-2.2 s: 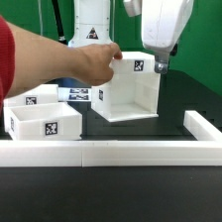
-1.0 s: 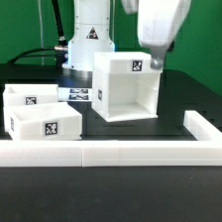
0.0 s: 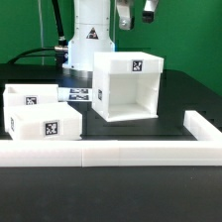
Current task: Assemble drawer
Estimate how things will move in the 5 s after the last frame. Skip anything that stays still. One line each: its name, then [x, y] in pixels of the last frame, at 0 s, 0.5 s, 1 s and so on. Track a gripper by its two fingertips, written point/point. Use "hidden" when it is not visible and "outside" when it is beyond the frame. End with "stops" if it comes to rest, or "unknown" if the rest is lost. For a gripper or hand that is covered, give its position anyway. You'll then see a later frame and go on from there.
white drawer housing: [127, 86] [127, 86] [127, 86] [127, 86] [127, 86] [127, 86] [125, 85] [123, 86] [126, 89] [137, 100] [146, 105]
gripper: [128, 27]/[146, 22] [114, 31]/[148, 30] [117, 35]/[152, 35] [127, 48]/[158, 46] [131, 56]/[160, 54] [131, 64]/[160, 62] [144, 62]/[150, 62] [146, 62]/[148, 62] [148, 64]/[150, 64] [164, 73]/[166, 73] [176, 78]/[179, 77]

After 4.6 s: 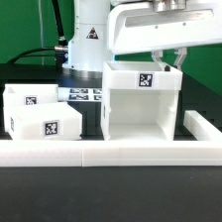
white drawer housing: [141, 103] [147, 105] [150, 102] [155, 99] [163, 100] [171, 102] [179, 105] [182, 109] stops
gripper: [168, 75]/[171, 75] [177, 78]/[179, 77] [181, 75]/[184, 75] [184, 75]/[187, 74] [183, 75]/[185, 75] [185, 78]/[186, 78] [195, 84]/[196, 84] [199, 88]/[201, 88] [194, 87]/[207, 88] [165, 63]/[193, 56] [158, 61]/[193, 52]

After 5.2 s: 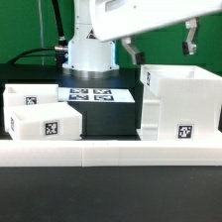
gripper: [142, 62]/[183, 54] [118, 62]/[160, 55] [83, 61]/[120, 57] [71, 64]/[109, 60] [59, 80]/[97, 77] [55, 86]/[93, 83] [48, 105]/[84, 99] [49, 109]/[84, 103] [48, 124]/[82, 118] [55, 125]/[79, 121] [66, 123]/[68, 122]

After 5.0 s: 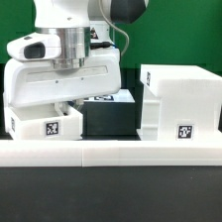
white drawer with knob: [45, 123] [46, 120] [51, 115] [59, 116] [67, 118] [75, 119] [95, 123] [104, 126] [114, 127] [124, 129] [126, 129]
gripper: [66, 123]/[68, 122] [66, 123]/[68, 122] [67, 114]/[69, 113] [65, 115]/[67, 114] [64, 115]/[64, 114] [63, 115]/[63, 114] [84, 119]/[84, 118] [87, 120]/[87, 119] [99, 123]/[99, 122] [107, 123]/[107, 122] [107, 123]/[107, 123]

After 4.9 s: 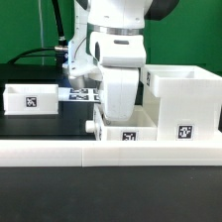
white drawer with knob: [125, 129] [128, 129] [131, 130] [135, 131] [135, 132] [135, 132] [135, 132] [135, 132] [135, 132] [135, 132] [138, 132]
gripper: [107, 123]/[106, 122] [110, 126]/[110, 125] [113, 126]/[112, 125] [120, 126]/[119, 125] [119, 129]/[117, 122] [120, 118]/[117, 105] [96, 103]/[95, 93] [75, 115]/[75, 103] [71, 128]/[72, 114] [97, 136]/[95, 121] [102, 138]/[100, 123]

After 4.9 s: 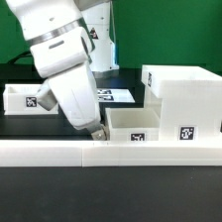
white drawer with knob: [135, 132] [150, 132] [161, 131] [171, 131] [174, 131] stops
gripper: [97, 137]/[96, 122] [117, 139]/[112, 124] [130, 139]/[123, 124] [143, 141]/[133, 126] [130, 142]/[121, 127] [80, 123]/[80, 111] [53, 100]/[58, 91] [49, 102]/[63, 91] [25, 98]/[57, 87] [27, 98]/[62, 88] [27, 84]/[63, 80]

